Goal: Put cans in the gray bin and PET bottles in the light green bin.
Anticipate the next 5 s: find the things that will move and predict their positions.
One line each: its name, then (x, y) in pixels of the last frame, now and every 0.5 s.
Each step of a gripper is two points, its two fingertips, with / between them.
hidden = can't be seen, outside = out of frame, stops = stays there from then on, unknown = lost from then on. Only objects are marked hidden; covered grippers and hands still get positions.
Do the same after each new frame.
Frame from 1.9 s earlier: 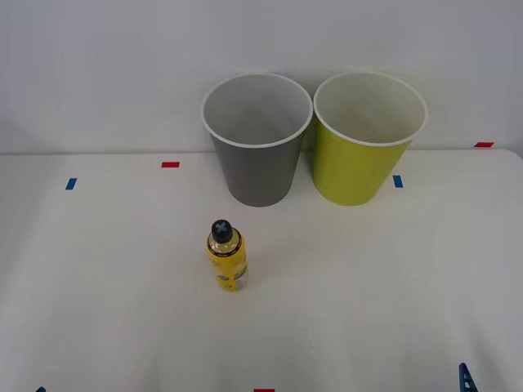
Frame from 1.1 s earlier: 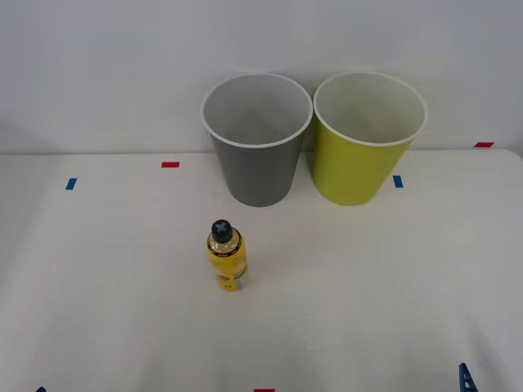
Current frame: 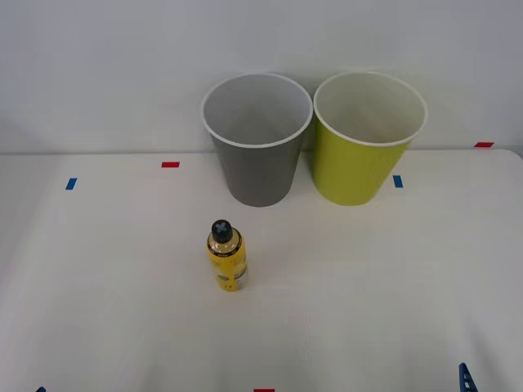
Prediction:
robot's left gripper: outside/(45, 390) outside/(45, 390) outside/(45, 390) outside/(49, 386) (152, 368)/(94, 340) (187, 342)/(141, 305) (212, 309)/(170, 272) (231, 286)/(191, 249) (247, 267)/(207, 232) (259, 263)/(220, 229) (254, 252)/(228, 230)

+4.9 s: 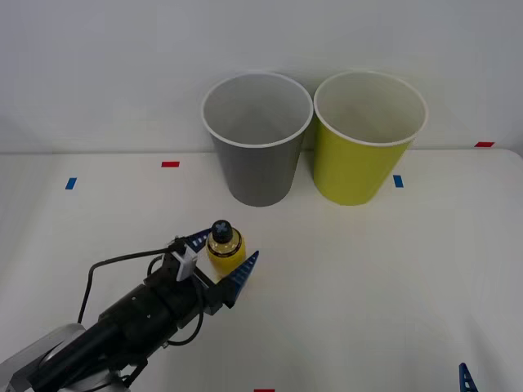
yellow PET bottle with black cap: (228, 257) (225, 259) (226, 244) (202, 218) (162, 165) (195, 90) (240, 29) (319, 13) (402, 23) (414, 33) (414, 40)
robot's left gripper: (256, 254)/(226, 229) (243, 246)/(235, 239) (246, 235)/(237, 228) (224, 214)/(215, 206) (184, 162)/(174, 152) (192, 71)/(179, 59) outside outside outside (448, 3)/outside (447, 3)/outside

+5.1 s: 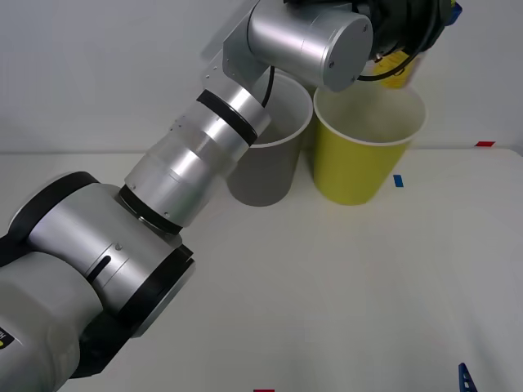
yellow PET bottle with black cap: (413, 41) (369, 113) (347, 143) (352, 154) (354, 161) stops
robot's left gripper: (448, 4)/outside (460, 19)/outside (357, 16)/outside (263, 44)/(211, 9) (188, 105)/(128, 72) (152, 147)/(88, 116) (143, 175)/(78, 155) (138, 220)/(78, 205) (125, 284)/(63, 274) (122, 357)/(54, 347) (119, 370)/(49, 360)

